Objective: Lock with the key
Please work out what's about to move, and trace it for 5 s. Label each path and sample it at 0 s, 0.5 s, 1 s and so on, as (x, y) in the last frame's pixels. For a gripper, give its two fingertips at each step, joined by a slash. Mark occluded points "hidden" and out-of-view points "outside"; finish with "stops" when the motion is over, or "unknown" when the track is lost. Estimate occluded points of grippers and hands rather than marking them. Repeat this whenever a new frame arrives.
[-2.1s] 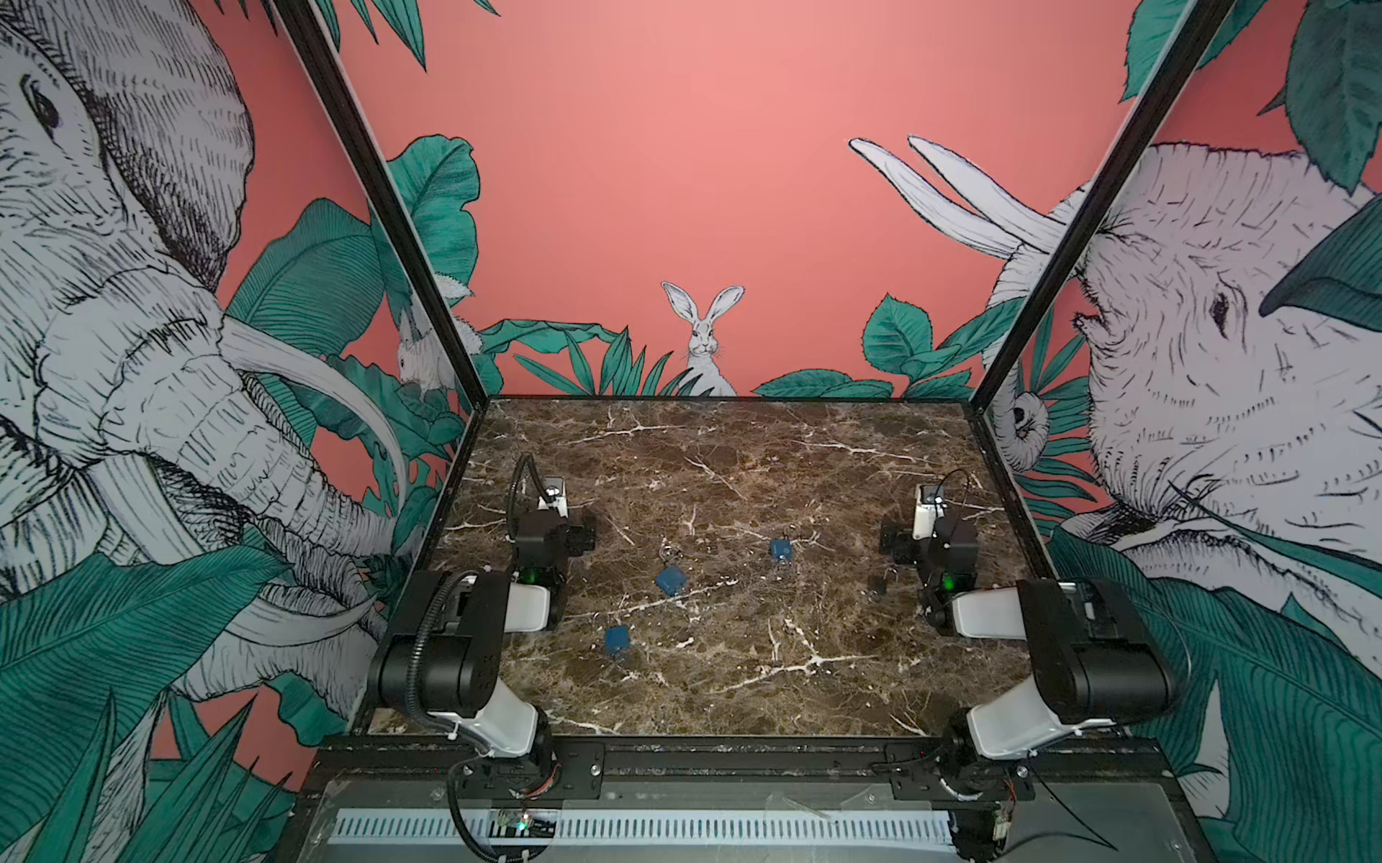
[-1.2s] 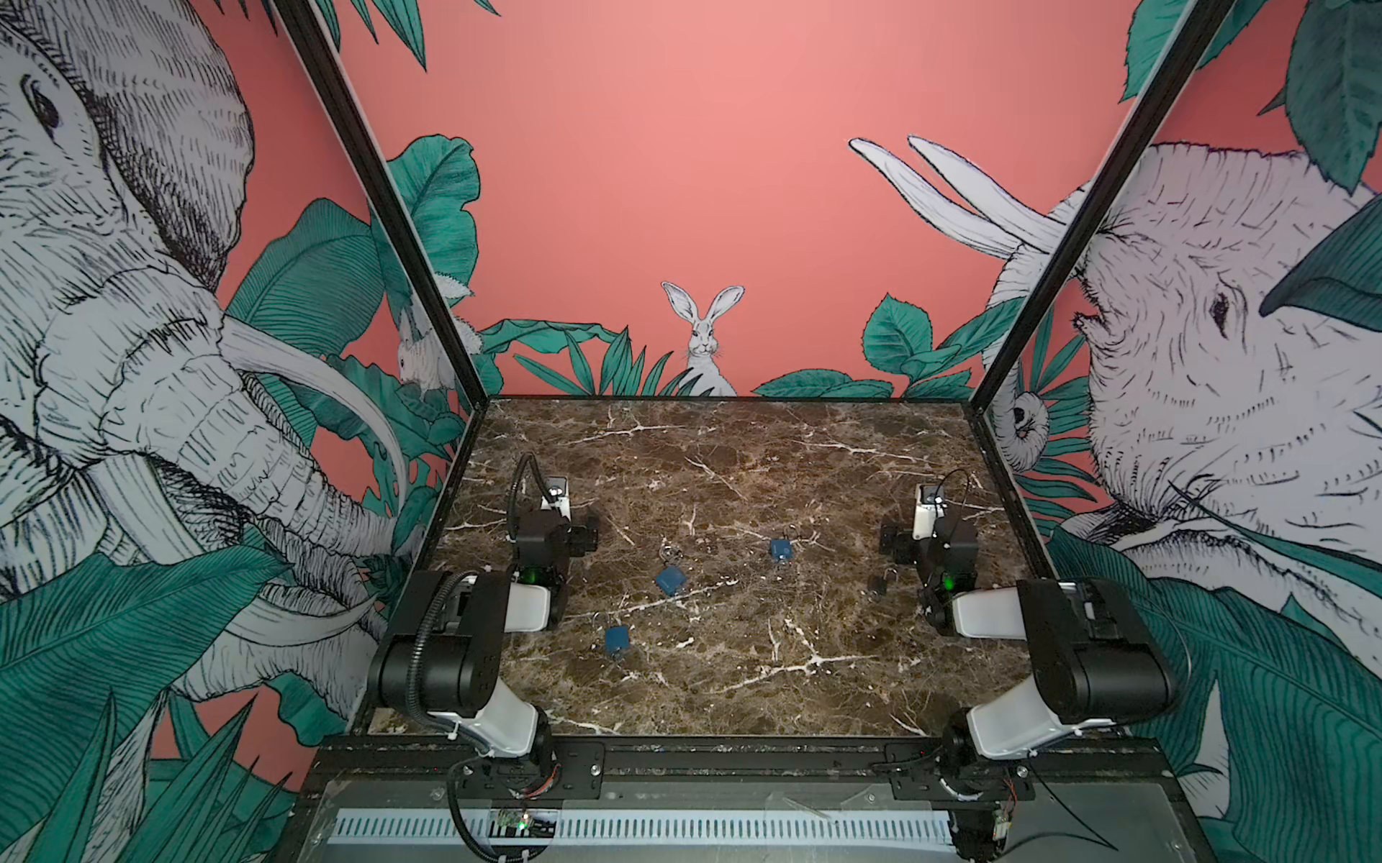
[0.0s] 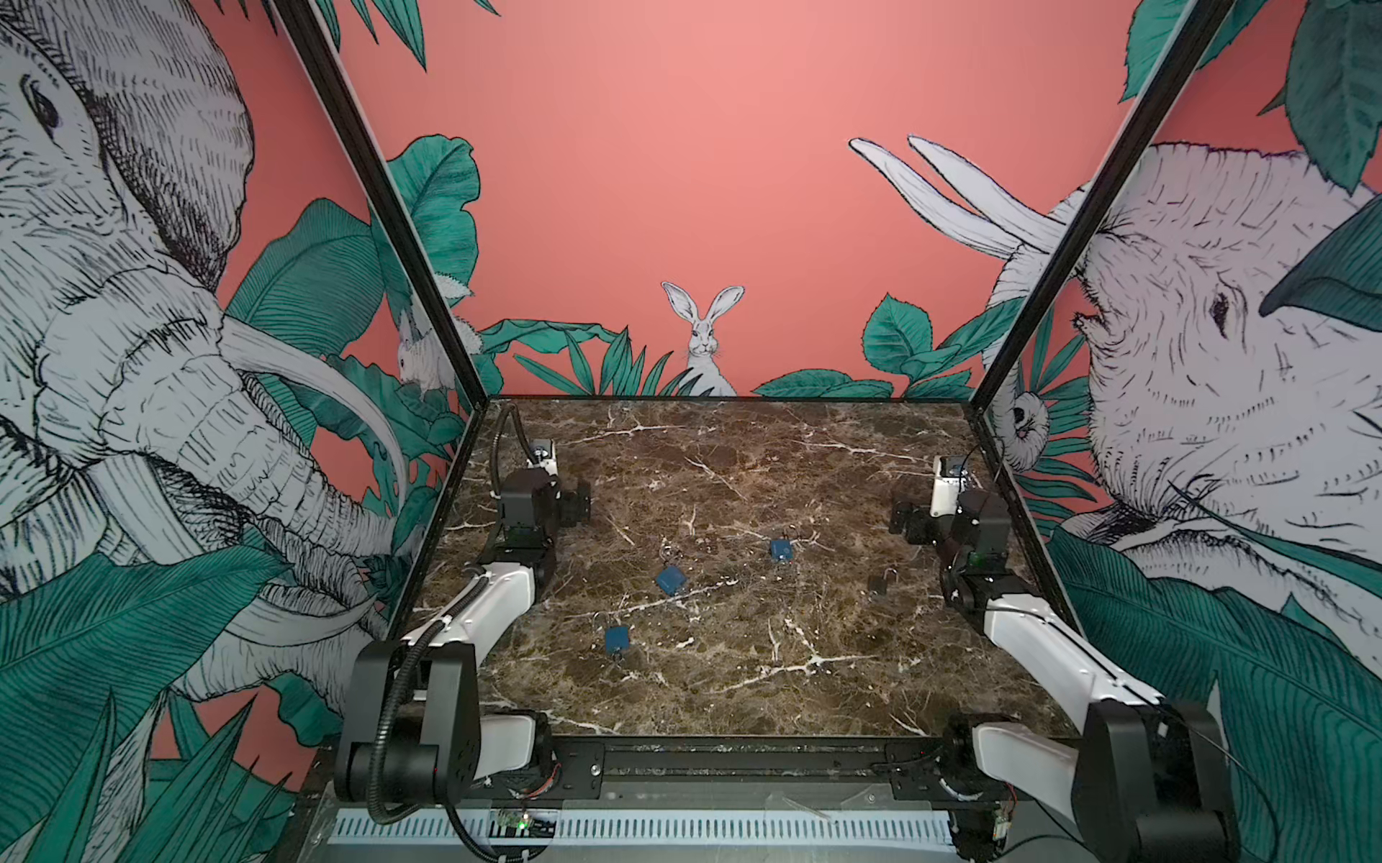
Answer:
blue padlock with key: (618, 636) (618, 636) (618, 636) (618, 636) (618, 636) (618, 636) (618, 636) (618, 636) (622, 633) (643, 598) (674, 546)
robot's left gripper: (523, 481)/(577, 481) (546, 504)/(599, 499) (564, 555)/(617, 543) (582, 605)/(636, 595) (593, 632)/(646, 621) (602, 632)/(646, 621) (603, 632)/(640, 623) (609, 630)/(630, 625) (612, 628)/(630, 624) (632, 582)/(648, 578) (668, 533)/(683, 526)
robot's right gripper: (893, 494)/(948, 494) (883, 505)/(938, 512) (843, 554)/(896, 559) (824, 577)/(879, 577) (825, 583)/(880, 584) (827, 587)/(882, 589) (839, 593)/(896, 595) (845, 594)/(903, 596) (840, 594)/(897, 600) (810, 578)/(859, 575) (742, 564)/(779, 553)

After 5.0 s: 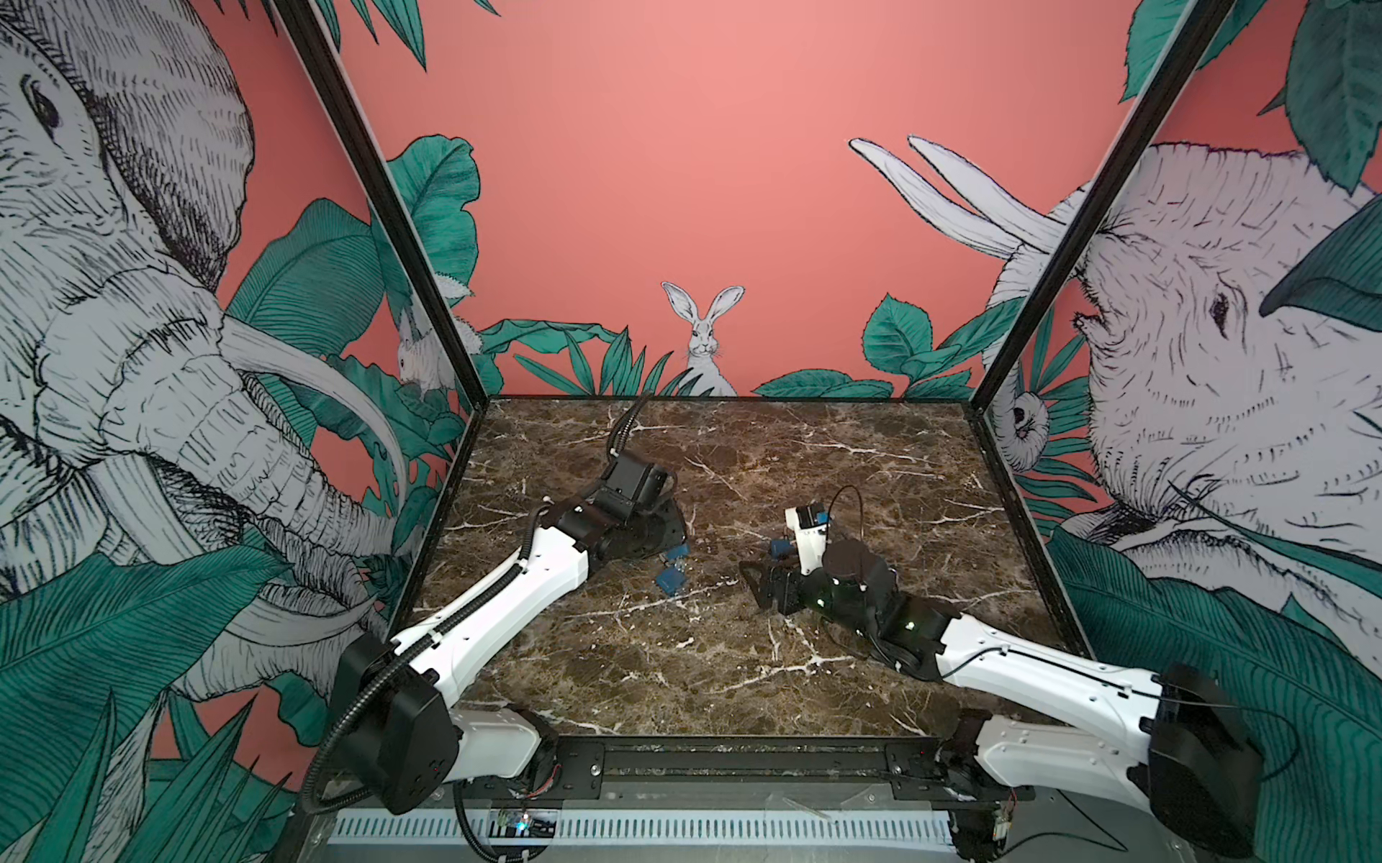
blue padlock with key: (674, 546) (700, 509) (710, 498) (713, 496) (716, 496) stops
robot's left gripper: (668, 533)/(683, 526) (692, 499)/(706, 490) (703, 489)/(716, 480) (706, 488)/(719, 479) (708, 488)/(720, 478) (709, 491)/(721, 481) (709, 491)/(721, 481) (708, 494)/(721, 483) (688, 494)/(710, 474) (658, 521)/(681, 508) (680, 537)/(701, 527)
robot's right gripper: (742, 564)/(780, 553) (724, 534)/(751, 527) (704, 521)/(727, 515) (707, 515)/(727, 510) (718, 503)/(735, 500) (714, 508)/(727, 506) (715, 505)/(725, 503) (717, 506)/(722, 505) (720, 506)/(725, 505) (738, 507)/(742, 506) (726, 516)/(730, 515)

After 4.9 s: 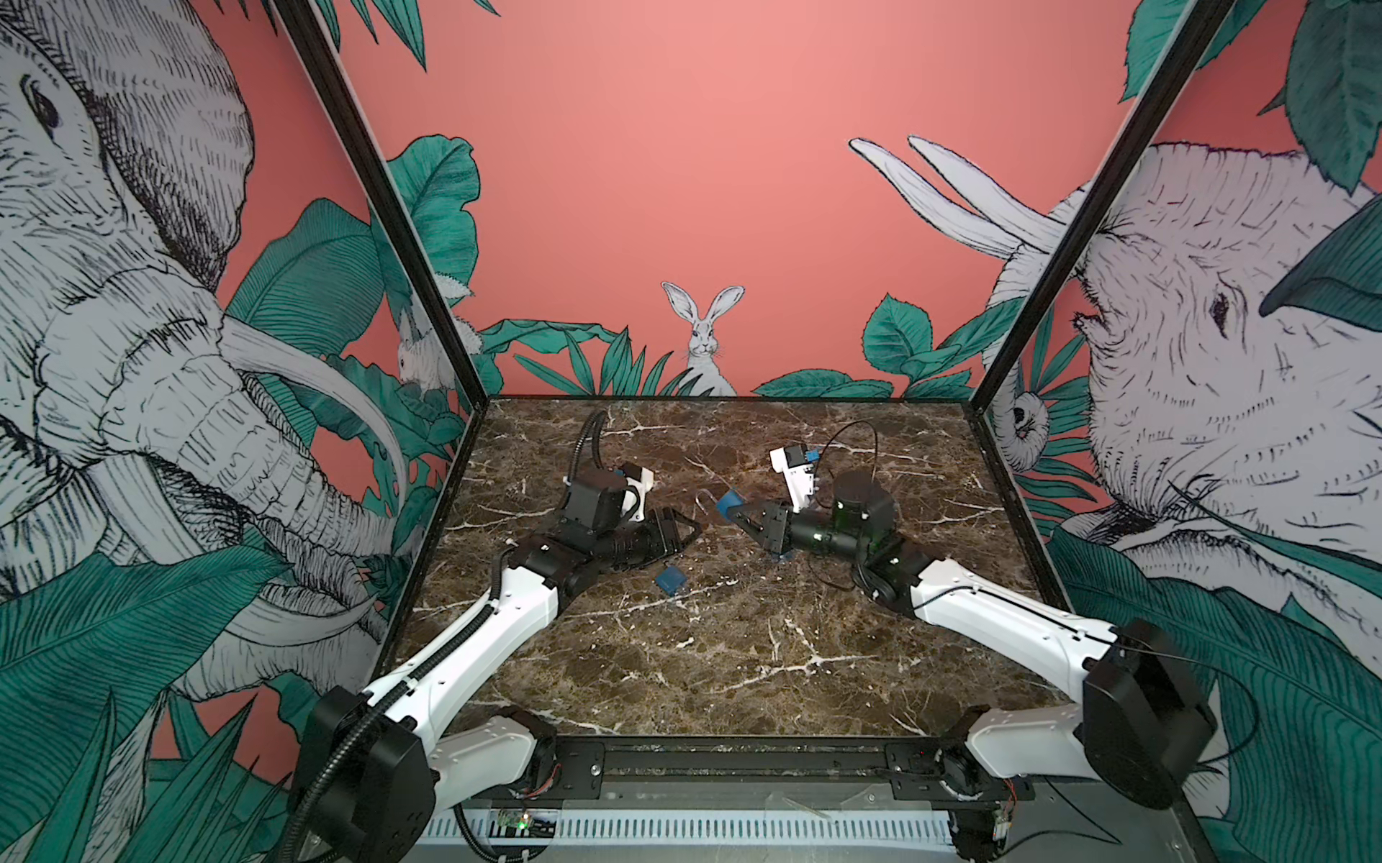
blue padlock with key: (723, 503) (720, 510) (719, 516) (719, 520) (719, 522) stops
robot's left gripper: (679, 539)/(700, 529) (676, 535)/(694, 528) (679, 525)/(695, 519) (686, 513)/(701, 507) (680, 501)/(696, 495) (686, 514)/(704, 504) (696, 512)/(709, 503) (701, 515)/(709, 509) stops
robot's right gripper: (728, 512)/(732, 511) (725, 520)/(728, 519) (724, 526)/(727, 525) (724, 532)/(727, 532) (724, 536)/(727, 536) (723, 540)/(726, 540) stops

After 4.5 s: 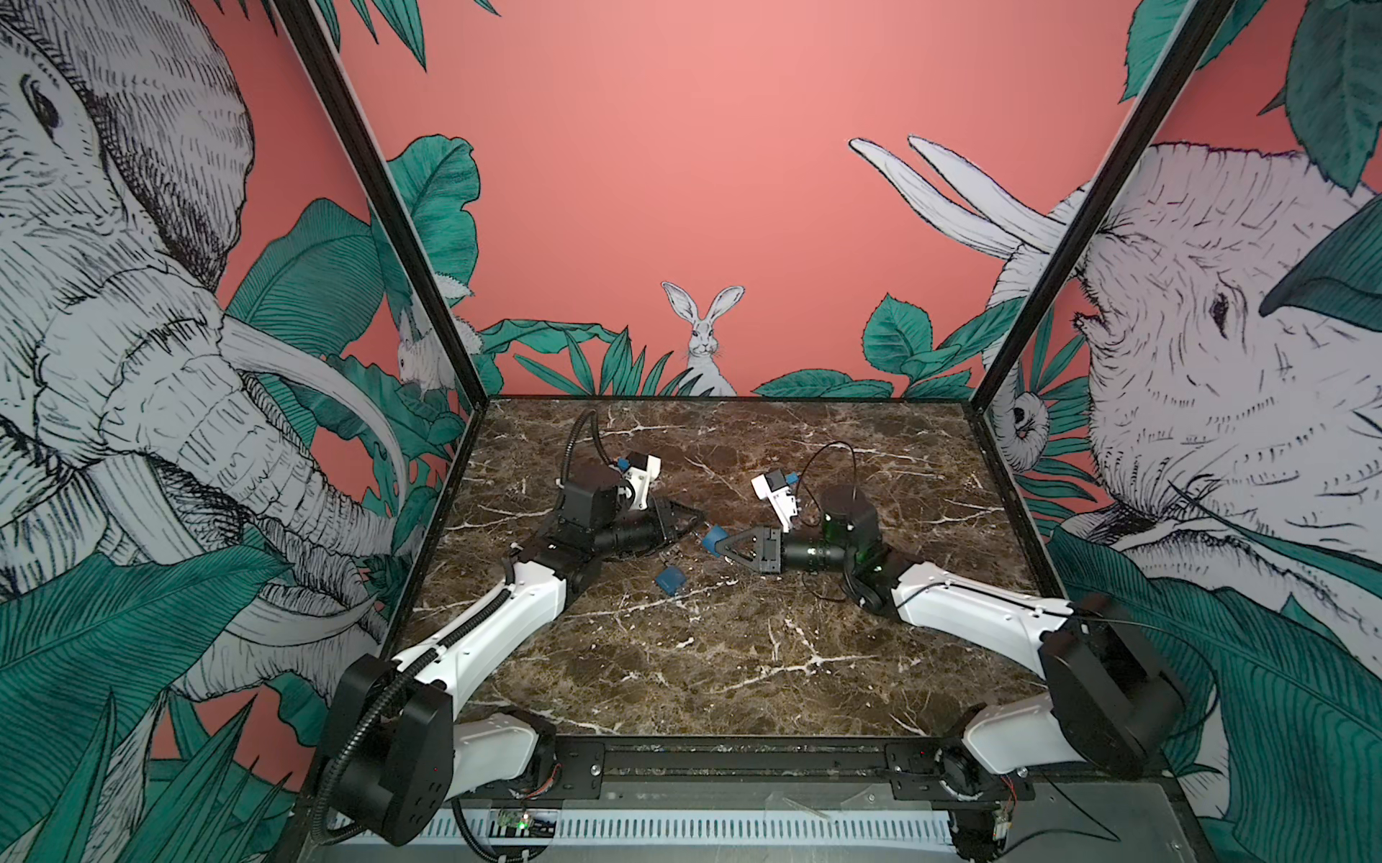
blue padlock with key: (710, 535) (712, 529) (714, 523) (714, 515) (713, 498) (711, 488) (706, 477) (706, 472) (708, 468) (713, 465) (715, 459)
robot's left gripper: (701, 519)/(705, 517) (701, 519)/(702, 517) (701, 510)/(702, 510) (701, 498)/(702, 498) (697, 485)/(698, 485) (693, 478)/(694, 478) (687, 471)/(688, 471) (688, 475)/(688, 475) (691, 473)/(691, 473) (699, 470)/(699, 470) (703, 462)/(704, 462)
robot's right gripper: (717, 547)/(719, 547) (717, 547)/(719, 547) (720, 539)/(721, 540) (724, 522)/(724, 523) (721, 503)/(722, 505) (718, 491)/(719, 492) (713, 479)/(713, 480) (714, 472)/(714, 474) (715, 463)/(715, 465) stops

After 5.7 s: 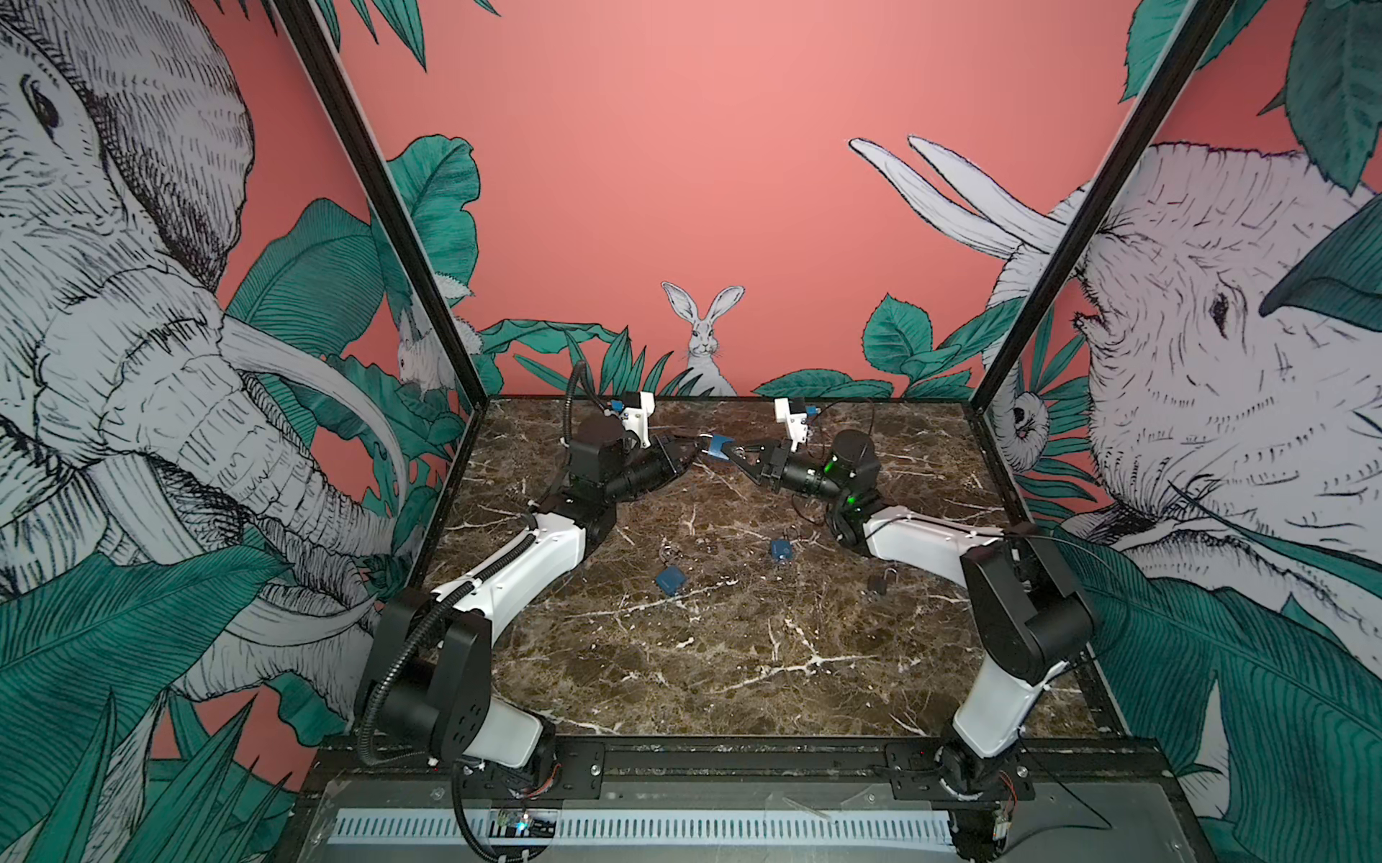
blue padlock with key: (715, 447) (713, 459) (715, 477) stops
robot's left gripper: (710, 444)/(710, 444) (708, 446)/(708, 446) (711, 464)/(711, 463) (707, 465)/(707, 465) (705, 466)/(705, 466) (704, 468)/(705, 468) (702, 466)/(702, 466) stops
robot's right gripper: (718, 451)/(718, 453) (710, 468)/(710, 470) (713, 487)/(715, 493) (723, 503)/(728, 508) (720, 504)/(724, 510) (717, 500)/(719, 504) stops

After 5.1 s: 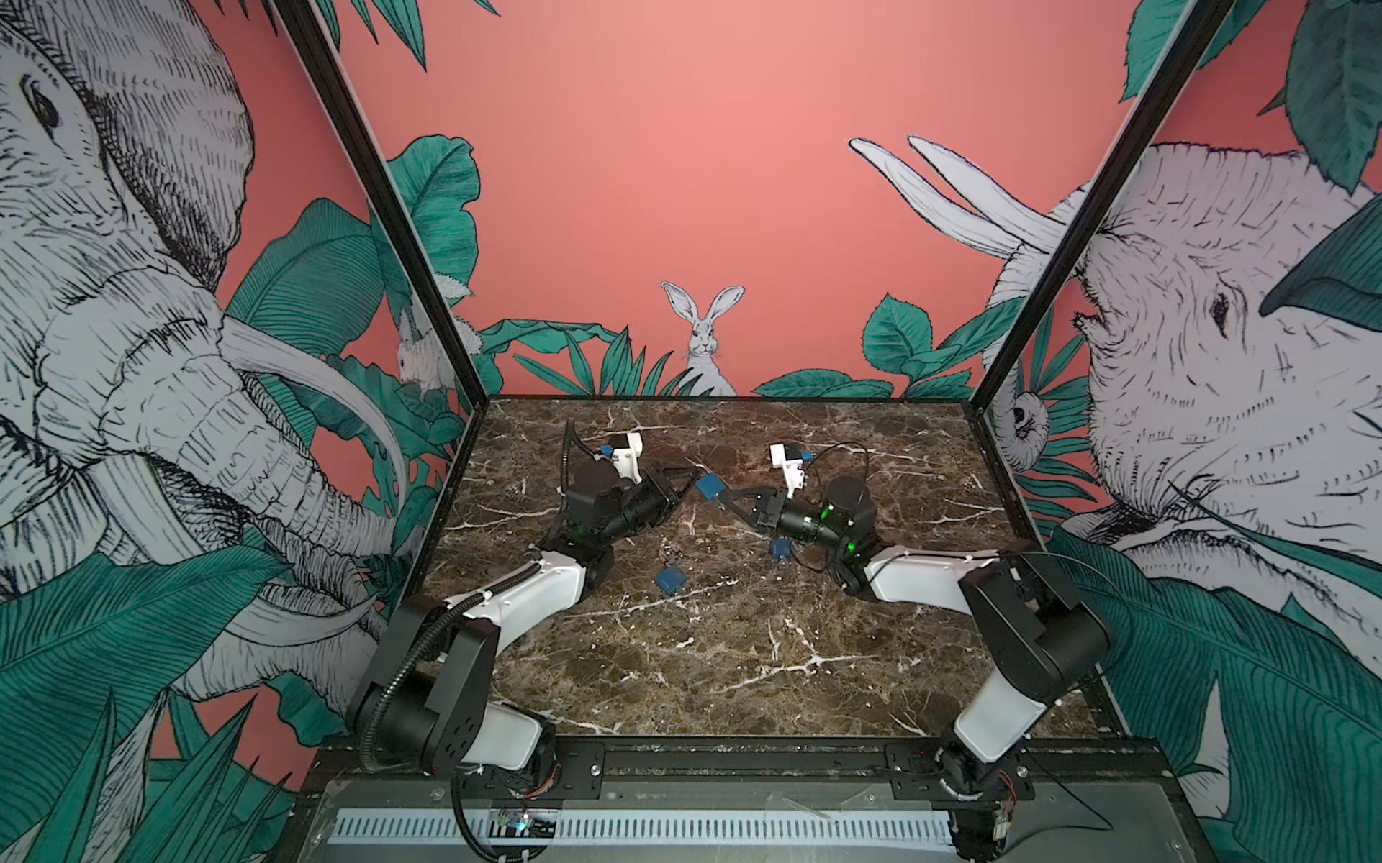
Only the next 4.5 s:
blue padlock with key: (706, 483) (687, 462) (702, 474) (720, 489) (730, 504) (728, 511) stops
robot's left gripper: (694, 468)/(694, 468) (679, 451)/(679, 451) (692, 456)/(692, 456) (722, 479)/(722, 479) (734, 499)/(734, 499) (732, 501)/(732, 501) (720, 501)/(725, 499) (707, 493)/(717, 488) (647, 465)/(659, 458) (640, 495)/(653, 486)
robot's right gripper: (719, 498)/(719, 499) (724, 517)/(724, 518) (758, 504)/(758, 505) (812, 520)/(813, 520) (811, 531)/(812, 532) (793, 532)/(794, 533) (780, 534)/(781, 535) (751, 522)/(752, 523) (747, 513)/(748, 514) (746, 511)/(748, 512)

